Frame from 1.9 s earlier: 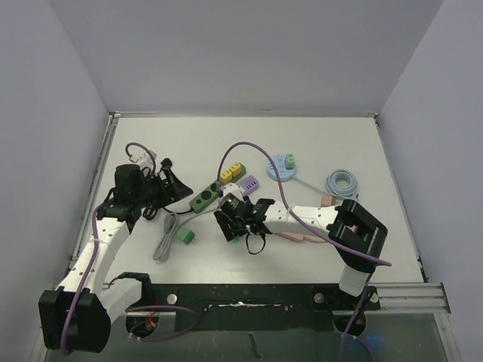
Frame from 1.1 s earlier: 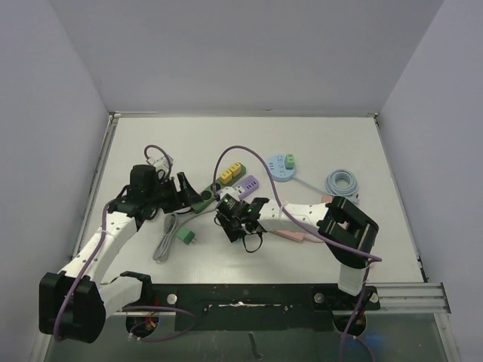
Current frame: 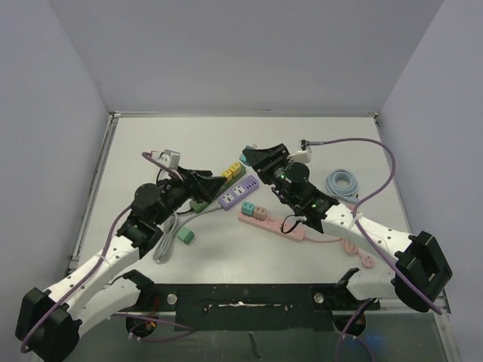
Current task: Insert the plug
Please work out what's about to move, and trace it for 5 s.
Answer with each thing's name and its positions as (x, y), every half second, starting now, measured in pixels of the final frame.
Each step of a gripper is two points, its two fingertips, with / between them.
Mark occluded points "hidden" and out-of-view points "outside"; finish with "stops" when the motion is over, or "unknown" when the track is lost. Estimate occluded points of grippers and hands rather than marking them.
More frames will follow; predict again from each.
teal plug adapter: (246, 156) (245, 157) (245, 157) (244, 157) (244, 158) (218, 154) hidden (206, 191) (212, 186) stops
robot's left gripper: (213, 172)/(225, 177) (229, 163)/(242, 170) (236, 156)/(247, 162) (244, 152)/(250, 156) (245, 156)/(250, 159) (220, 156)/(225, 157) (192, 177)/(197, 179) (204, 186)/(208, 189) (213, 181)/(217, 184) stops
robot's right gripper: (244, 152)/(249, 158) (245, 151)/(246, 159) (244, 150)/(244, 159) (244, 153)/(244, 161) (244, 154)/(244, 164) (267, 156)/(273, 172) (283, 178)/(298, 189) (285, 184)/(303, 193) (287, 185)/(306, 195) stops

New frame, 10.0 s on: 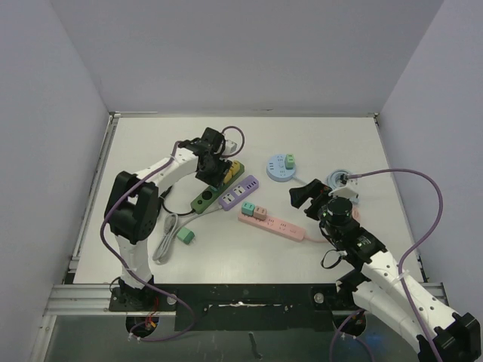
green plug adapter: (186, 236) (186, 236) (186, 236) hidden hidden hidden hidden (235, 198) (234, 205) (225, 210) (225, 211)
robot's left gripper: (212, 183)/(220, 187) (186, 150)/(204, 153) (161, 160)/(182, 161) (145, 150)/(167, 150) (126, 152)/(150, 147) (122, 150)/(147, 144) (135, 152)/(158, 147) (193, 182)/(205, 177) (212, 196)/(220, 190) (224, 211)/(230, 209) (225, 213)/(228, 213)
robot's right gripper: (291, 190)/(311, 200) (283, 186)/(306, 191) (210, 212)/(233, 201) (191, 240)/(207, 224) (184, 242)/(197, 228) (181, 240)/(196, 225) (203, 233)/(211, 226) (233, 204)/(243, 198) (228, 214)/(235, 204) (220, 216)/(225, 203) (218, 219)/(226, 202)

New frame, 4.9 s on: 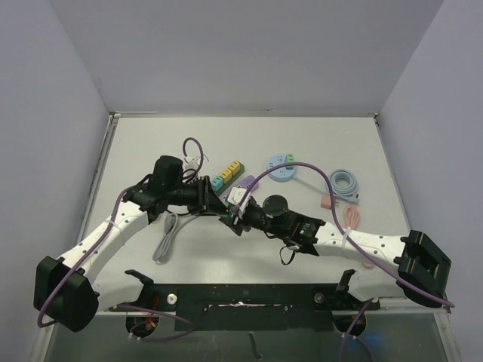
green plug adapter: (225, 211) (225, 211) (226, 210) (215, 200) (202, 202) (201, 198) (203, 195) stops
robot's left gripper: (225, 213)/(228, 212) (224, 213)/(227, 212) (223, 211)/(226, 211) (215, 201)/(218, 202) (206, 196)/(209, 199) (200, 193)/(203, 196) (204, 189)/(207, 191) stops
robot's right gripper: (219, 218)/(225, 204) (219, 217)/(226, 204) (218, 220)/(230, 198) (228, 223)/(245, 200) (238, 219)/(257, 200) (246, 217)/(265, 200) stops

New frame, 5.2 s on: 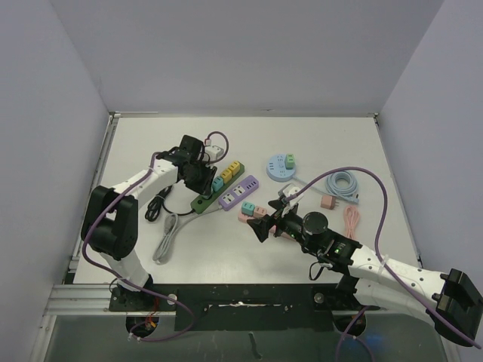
robot's left gripper: (206, 192)/(210, 194) (206, 192)/(209, 194) (206, 193)/(209, 196) (205, 197)/(208, 199) (205, 192)/(209, 195) (197, 180)/(211, 188) (192, 169)/(208, 176) (167, 168)/(187, 168) (172, 182)/(190, 182) (187, 187)/(202, 187) (193, 189)/(207, 189)
robot's right gripper: (248, 220)/(267, 203) (248, 220)/(267, 203) (248, 219)/(267, 203) (248, 219)/(267, 203) (248, 219)/(268, 202) (249, 218)/(268, 202) (251, 217)/(271, 201) (277, 201)/(303, 197) (324, 193)/(351, 204) (338, 194)/(357, 206) (322, 196)/(338, 202)

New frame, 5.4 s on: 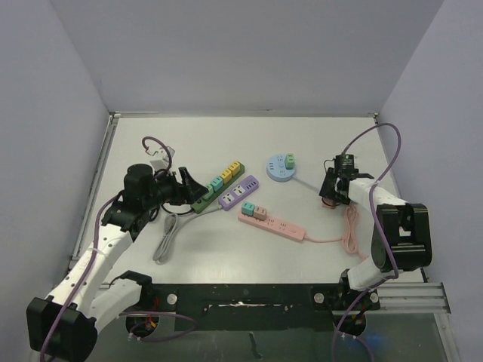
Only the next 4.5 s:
pink plug adapter: (328, 202) (300, 196) (280, 189) (265, 183) (261, 182) (261, 185) (255, 182) (256, 187) (259, 190) (262, 190)
robot's left gripper: (194, 189)/(207, 189) (219, 193)/(231, 196) (250, 184)/(259, 197) (262, 180)/(266, 191) (262, 179)/(265, 191) (264, 186)/(266, 195) (253, 180)/(258, 187) (252, 188)/(257, 195) (253, 190)/(258, 198) (246, 186)/(256, 198)
robot's right gripper: (324, 197)/(334, 200) (303, 190)/(311, 195) (279, 175)/(281, 181) (267, 176)/(265, 182) (263, 175)/(262, 182) (260, 174)/(264, 185) (259, 178)/(274, 180) (254, 186)/(266, 188) (253, 186)/(261, 188) (253, 187)/(257, 187)

